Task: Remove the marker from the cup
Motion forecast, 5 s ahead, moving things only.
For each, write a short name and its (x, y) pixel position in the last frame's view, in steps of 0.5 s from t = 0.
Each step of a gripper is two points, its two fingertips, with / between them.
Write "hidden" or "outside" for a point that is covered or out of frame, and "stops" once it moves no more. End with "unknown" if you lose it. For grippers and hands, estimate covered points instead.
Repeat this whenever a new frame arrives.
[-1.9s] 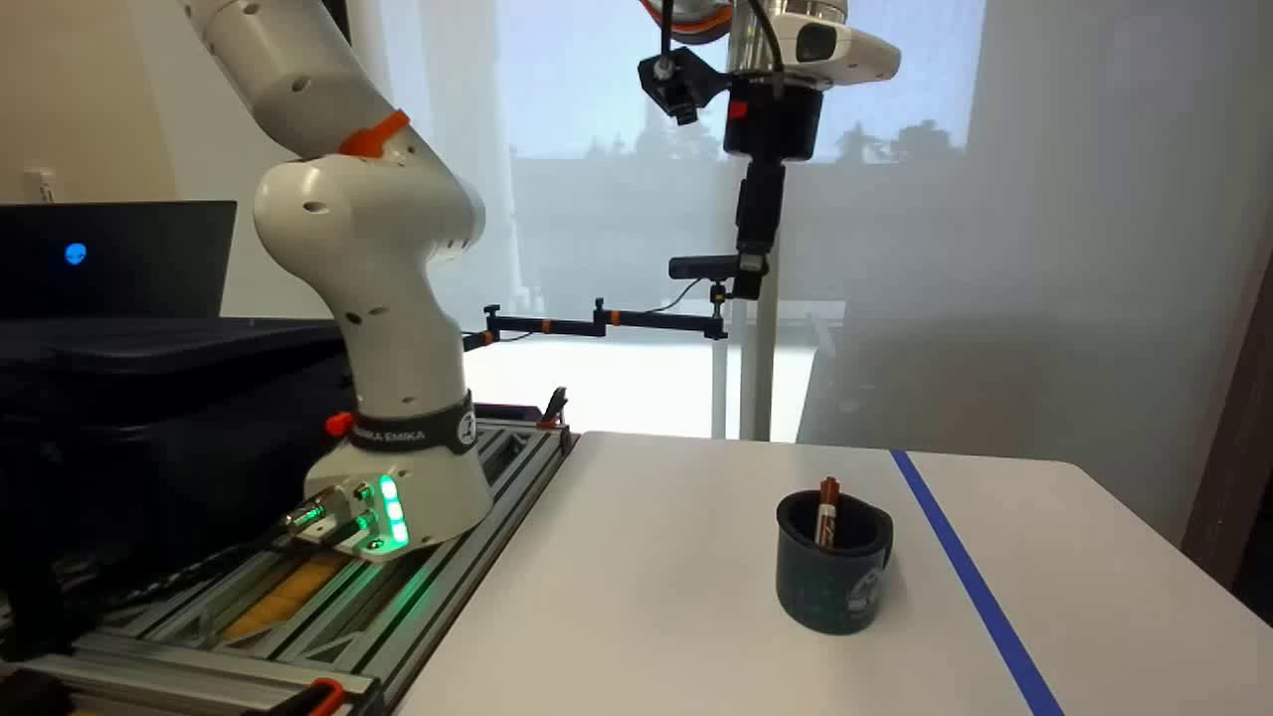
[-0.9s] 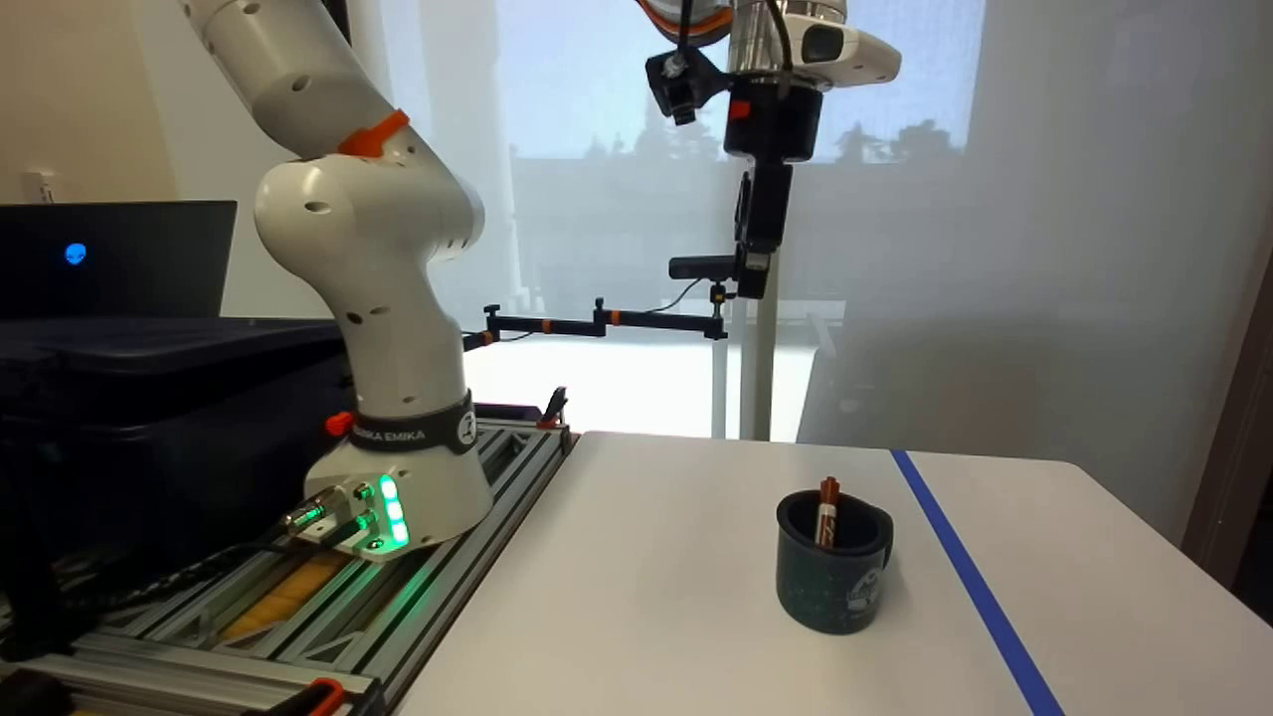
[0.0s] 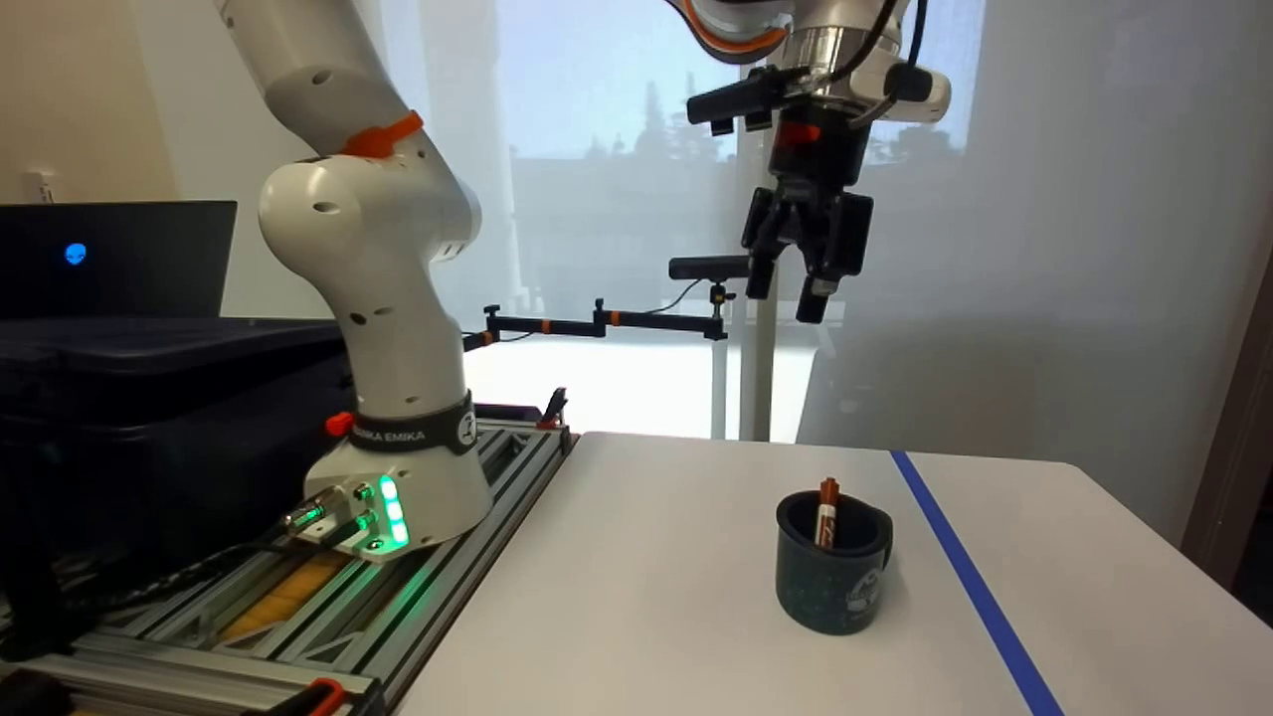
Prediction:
gripper: (807, 321)/(757, 300) (824, 376)/(750, 337) (849, 402)/(762, 365) (873, 430)/(786, 394) (866, 440)/(778, 406) (867, 467)/(779, 434) (865, 489)/(786, 459) (854, 509)/(797, 486) (840, 516)/(788, 495) (845, 513)/(797, 493) (859, 513)/(811, 494)

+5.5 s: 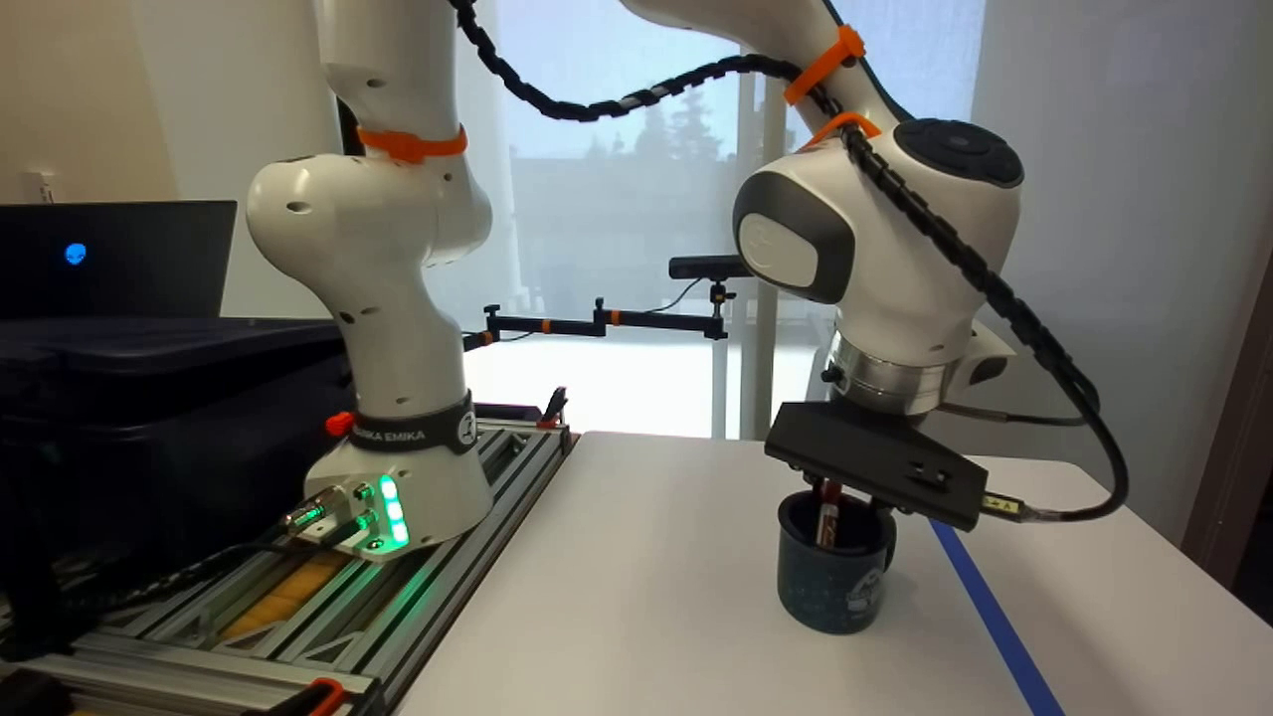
brown marker: (825, 537) (825, 537) (822, 538) (817, 540) (809, 532) (823, 474) (892, 448) (940, 508) (959, 610) (970, 676) (973, 702)
gripper: (862, 518)/(814, 499) (857, 525)/(809, 504) (836, 539)/(794, 519) (828, 535)/(800, 522) (822, 526)/(804, 518) (828, 467)/(809, 460) (903, 408)/(878, 404) (972, 492)/(943, 485) (989, 595)/(960, 581) (999, 684)/(971, 665) outside/(971, 706)

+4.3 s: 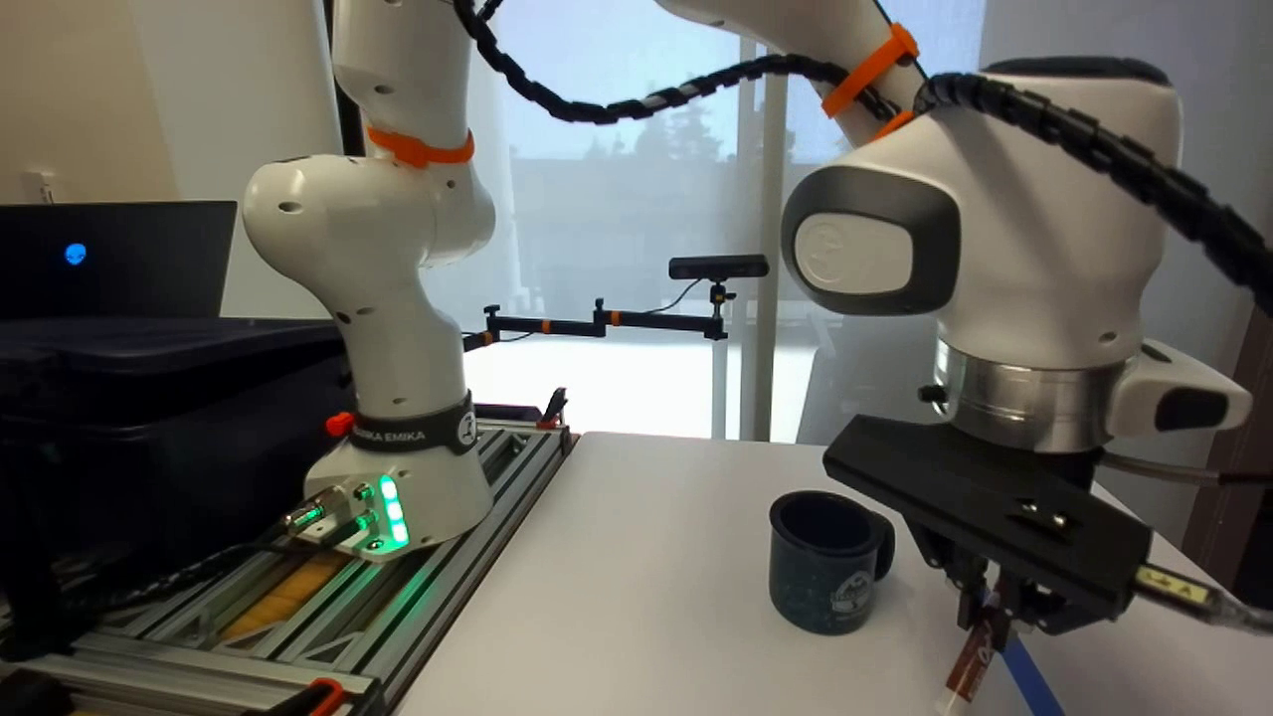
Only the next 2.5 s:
brown marker: (969, 664) (972, 690) (975, 714) stops
gripper: (997, 642)/(969, 625) (997, 714)/(969, 694) outside/(971, 712) outside/(945, 682) outside/(943, 658) outside/(947, 642)

